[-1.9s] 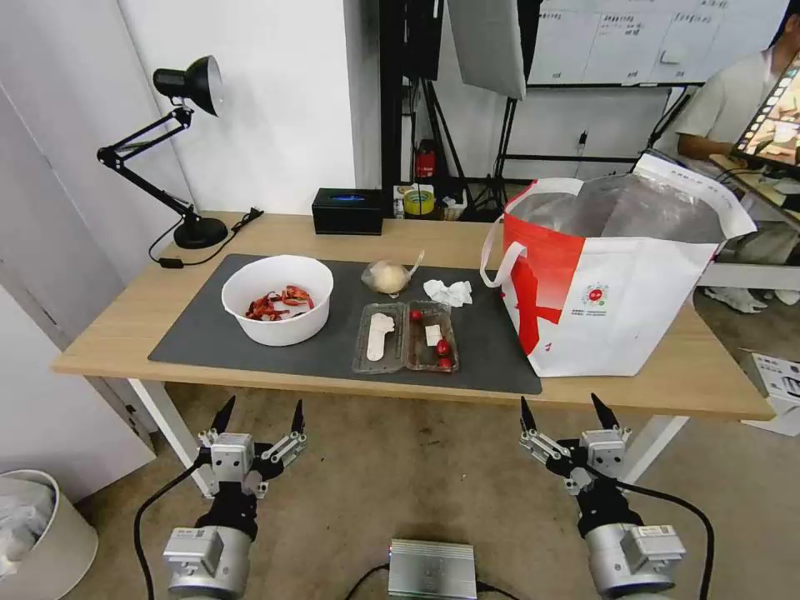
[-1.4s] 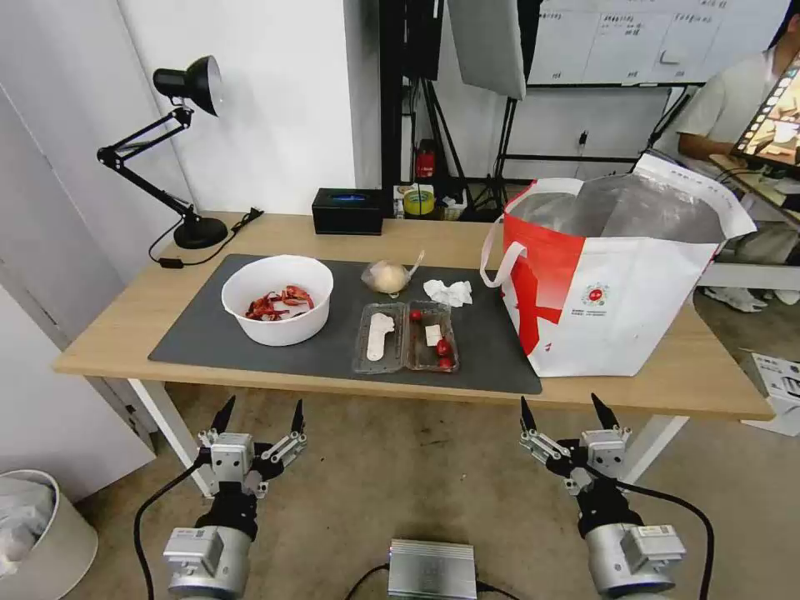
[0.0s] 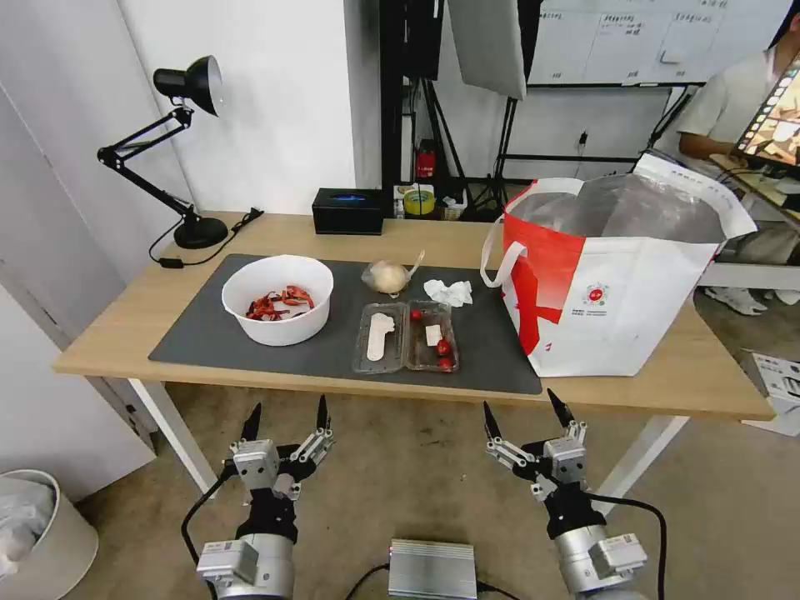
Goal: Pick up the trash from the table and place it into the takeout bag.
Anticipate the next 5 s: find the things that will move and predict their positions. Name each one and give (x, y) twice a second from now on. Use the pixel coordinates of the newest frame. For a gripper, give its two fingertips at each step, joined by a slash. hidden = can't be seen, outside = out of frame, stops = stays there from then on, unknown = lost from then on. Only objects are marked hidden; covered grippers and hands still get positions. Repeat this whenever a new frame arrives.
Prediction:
robot's left gripper: (259, 407)/(324, 398) (260, 408)/(325, 399) (262, 408)/(326, 400) (269, 405)/(331, 395) (281, 402)/(335, 385) (309, 400)/(350, 374) (343, 406)/(372, 372) (370, 393)/(391, 354) (382, 386)/(404, 347) (384, 377)/(405, 339) (384, 373)/(406, 335)
robot's right gripper: (550, 394)/(486, 406) (550, 394)/(486, 406) (550, 395)/(486, 407) (544, 397)/(481, 409) (533, 398)/(473, 413) (524, 400)/(465, 416) (529, 401)/(469, 416) (532, 401)/(471, 416) (538, 400)/(478, 413) stops

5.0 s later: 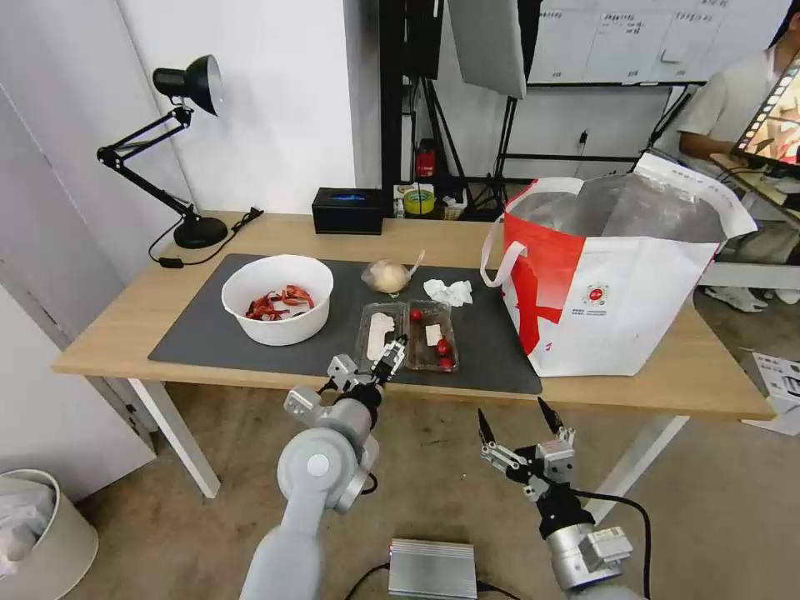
clear plastic clamshell container: (406, 337) (406, 335) (406, 333) (410, 331) (414, 330) (421, 329) (431, 334) stops
robot's left gripper: (384, 373)/(406, 335) (381, 368)/(402, 329) (378, 362)/(398, 323) (378, 355)/(398, 315) (380, 348)/(399, 308) (391, 340)/(410, 301) (416, 348)/(439, 309) (384, 334)/(419, 308) (375, 301)/(401, 308) (422, 324)/(423, 324) (419, 334)/(419, 334)

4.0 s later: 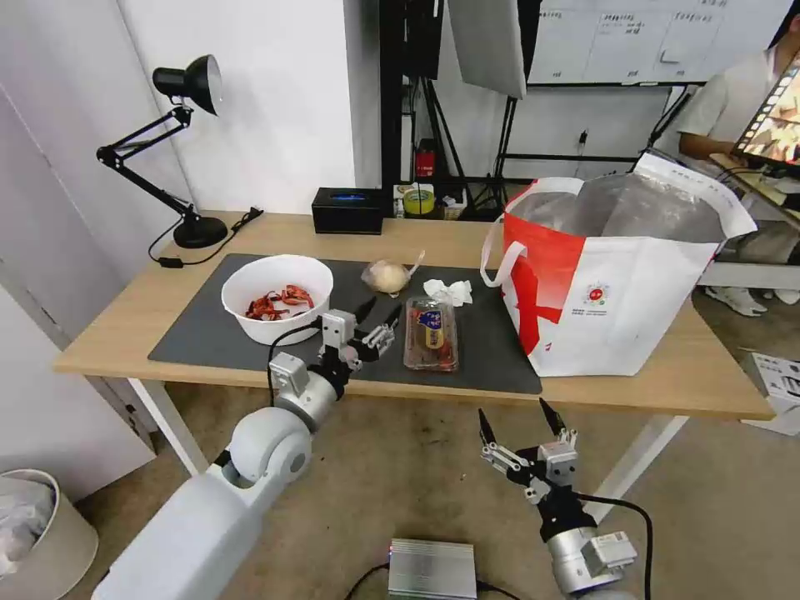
robot's left gripper: (378, 302)/(402, 310) (424, 324)/(425, 324) (418, 334)/(418, 334) (423, 338)/(423, 338) stops
robot's right gripper: (542, 403)/(482, 413) (551, 401)/(490, 410) (554, 401)/(494, 408) (554, 399)/(494, 406) (559, 390)/(500, 394) (562, 367)/(517, 352) (531, 356)/(504, 328) (511, 343)/(487, 312) (485, 332)/(461, 302) (468, 331)/(441, 303) (455, 332)/(427, 305)

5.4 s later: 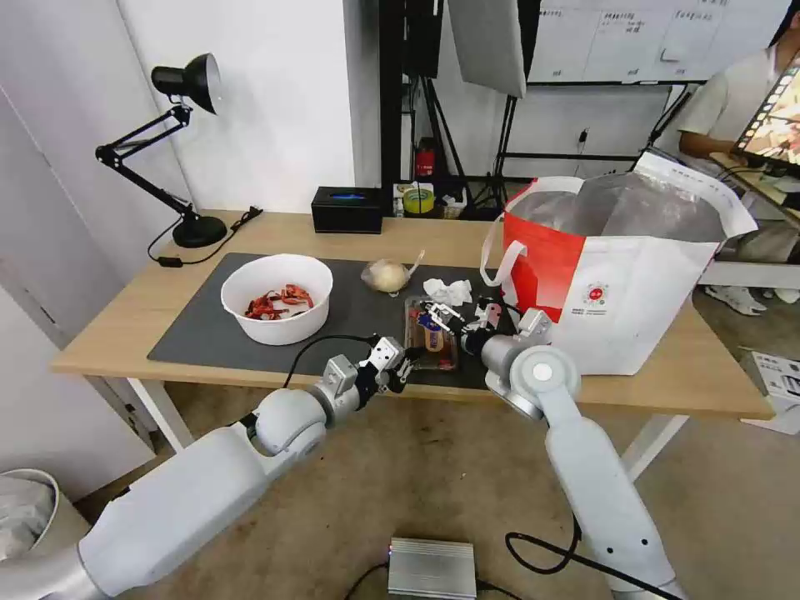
clear plastic clamshell container: (430, 334) (429, 335) (429, 335) (429, 335) (429, 335) (429, 335) (420, 335) (416, 337) (412, 339) (414, 337) (422, 323)
robot's left gripper: (425, 349)/(425, 349) (423, 348)/(423, 348) (424, 347)/(424, 347) (426, 348)/(427, 348) (426, 347)/(426, 348) (426, 349)/(426, 350) (426, 349)/(426, 349) (425, 348)/(426, 348) (421, 344)/(421, 344) (379, 336)/(387, 342) (327, 351)/(363, 369)
robot's right gripper: (452, 331)/(423, 305) (447, 331)/(417, 306) (442, 334)/(412, 310) (440, 335)/(411, 312) (442, 331)/(412, 308) (441, 331)/(410, 309) (432, 328)/(413, 316) (424, 325)/(422, 324) (423, 327)/(423, 327) (423, 326)/(423, 326) (426, 316)/(425, 316)

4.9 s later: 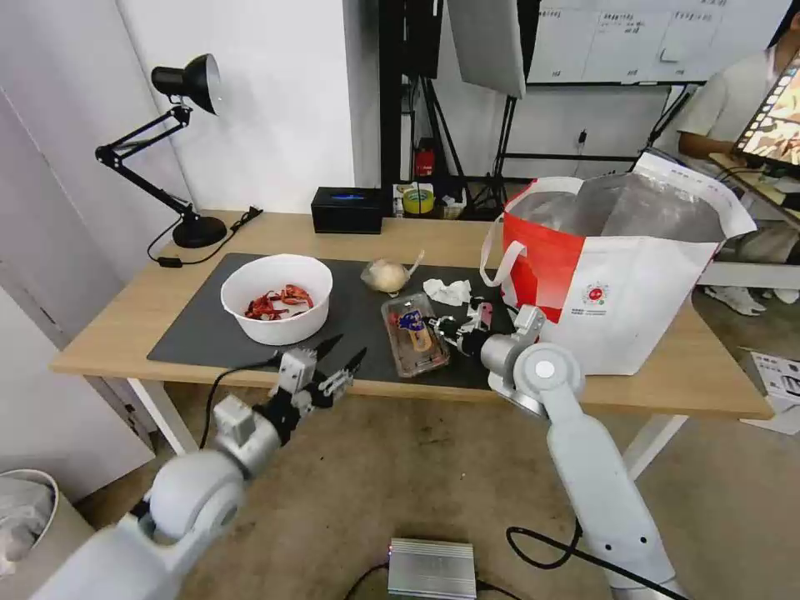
clear plastic clamshell container: (415, 335) (450, 273) (486, 211) (540, 172) (607, 147) (613, 176) (601, 204) (590, 220) hidden hidden hidden
robot's left gripper: (333, 343)/(364, 359) (304, 366)/(355, 386) (296, 373)/(347, 389) (292, 378)/(344, 391) (292, 378)/(345, 391) (293, 380)/(346, 393) (293, 379)/(346, 392) (292, 377)/(345, 390) (289, 375)/(343, 389) (282, 374)/(336, 386) (273, 378)/(329, 392)
robot's right gripper: (425, 319)/(425, 319) (442, 279)/(442, 279) (499, 183)/(499, 183) (572, 128)/(572, 127) (643, 123)/(643, 123) (638, 164)/(638, 164) (628, 185)/(627, 185) (629, 193)/(612, 188) (627, 188)/(584, 176) (568, 212)/(519, 218) (533, 287)/(483, 307)

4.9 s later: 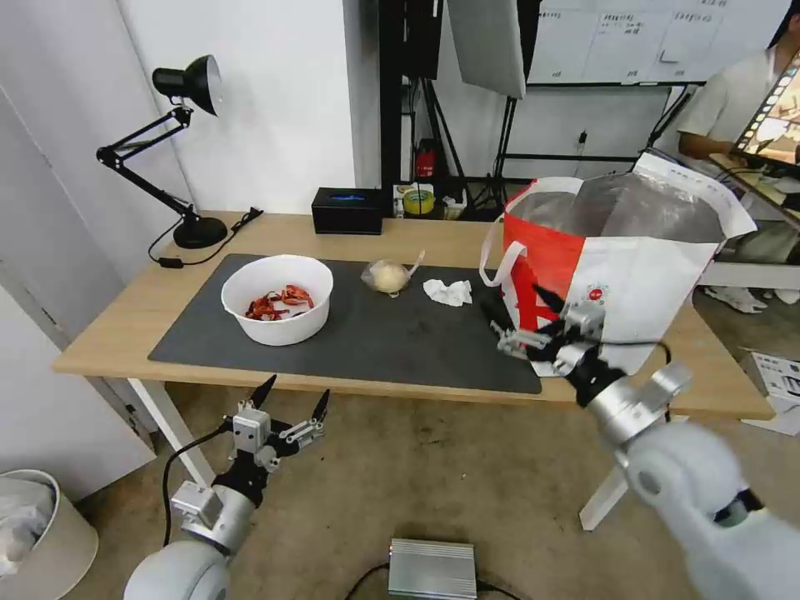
robot's left gripper: (276, 375)/(331, 390) (260, 390)/(315, 401) (251, 391)/(307, 401) (254, 395)/(310, 404) (260, 393)/(315, 403) (256, 396)/(312, 405) stops
robot's right gripper: (535, 272)/(487, 291) (543, 345)/(492, 355) (538, 372)/(487, 380) (537, 377)/(486, 384) (503, 334)/(453, 343) (471, 300)/(422, 309) (466, 273)/(420, 279) (466, 279)/(422, 283) (463, 284)/(421, 288) (462, 285)/(421, 289) (459, 286)/(429, 288)

